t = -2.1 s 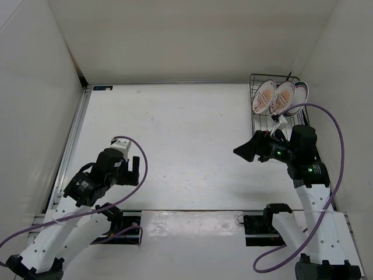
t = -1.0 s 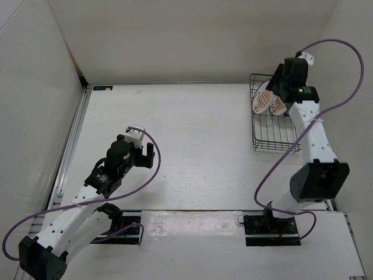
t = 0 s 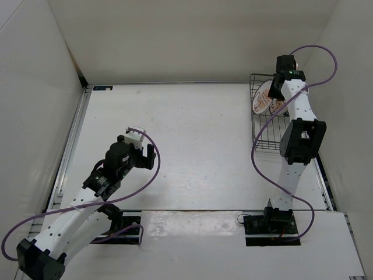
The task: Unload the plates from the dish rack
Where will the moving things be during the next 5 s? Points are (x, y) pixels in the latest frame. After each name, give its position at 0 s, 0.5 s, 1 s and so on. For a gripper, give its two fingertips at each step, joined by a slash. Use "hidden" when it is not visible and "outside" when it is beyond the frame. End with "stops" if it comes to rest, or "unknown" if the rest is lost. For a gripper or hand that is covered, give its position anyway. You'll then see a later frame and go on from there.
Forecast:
orange sunburst plate: (264, 97) (265, 96) (256, 101) (223, 125) (193, 153) (176, 158) stops
robot's right gripper: (274, 99)/(278, 100) (274, 99)/(274, 99) (278, 91)/(278, 91) (236, 128)/(236, 128) (207, 153)/(207, 153) (190, 160)/(196, 162) (201, 149)/(211, 150) (271, 91)/(273, 92) (288, 94)/(298, 100) (287, 99)/(297, 104) (292, 103)/(292, 103)

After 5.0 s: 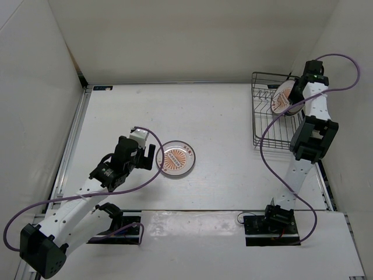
orange sunburst plate: (284, 97) (290, 94) (261, 124) (224, 163) (223, 166) (224, 167) stops
robot's right gripper: (292, 103)/(292, 103) (297, 101)/(297, 101) (261, 127)/(261, 127) (234, 175)/(234, 175) (235, 180)/(240, 183) (239, 179)/(246, 183) (283, 101)/(303, 112) (298, 96)/(316, 101) (298, 99)/(317, 103) (300, 105)/(313, 109) (304, 104)/(307, 105)

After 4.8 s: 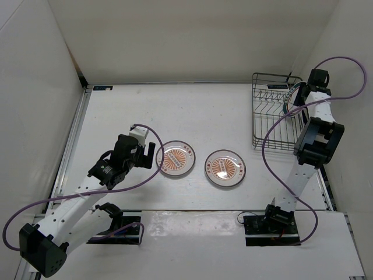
green-rimmed white plate: (297, 99) (298, 97) (299, 94) (291, 90) (268, 107) (242, 157) (265, 168) (279, 172) (278, 177) (275, 177) (272, 175)
wire dish rack: (280, 113) (280, 112) (277, 112) (272, 111) (268, 110) stops
robot's right gripper: (300, 105)/(309, 108) (303, 101)/(303, 101) (303, 101)/(303, 101) (304, 82)/(304, 82) (268, 126)/(268, 126) (248, 166)/(248, 166) (268, 181)/(268, 181) (278, 183)/(278, 183) (277, 187)/(277, 187) (274, 183)/(276, 191) (264, 182)/(266, 188)

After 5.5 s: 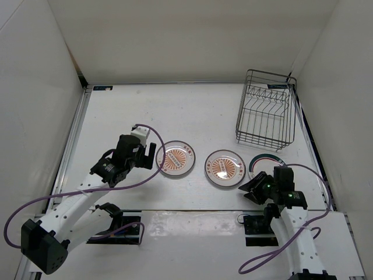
orange sunburst plate: (225, 168) (224, 168) (222, 168) (222, 168) (207, 163) (189, 162) (178, 157) stops
robot's right gripper: (240, 188)/(244, 194) (235, 179)/(239, 185) (234, 182)/(234, 182) (236, 182)/(236, 182) (223, 172)/(223, 172) (203, 169)/(203, 169) (190, 162)/(190, 162) (186, 159)/(191, 162) (200, 163)/(208, 168) (247, 184)/(250, 189) (259, 175)/(263, 191)

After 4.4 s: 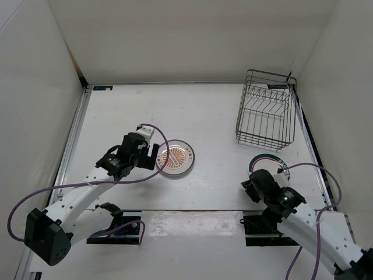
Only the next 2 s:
robot's right gripper: (243, 183)/(247, 189) (258, 175)/(263, 191) (259, 180)/(264, 195) (267, 149)/(275, 162) (225, 137)/(245, 140)

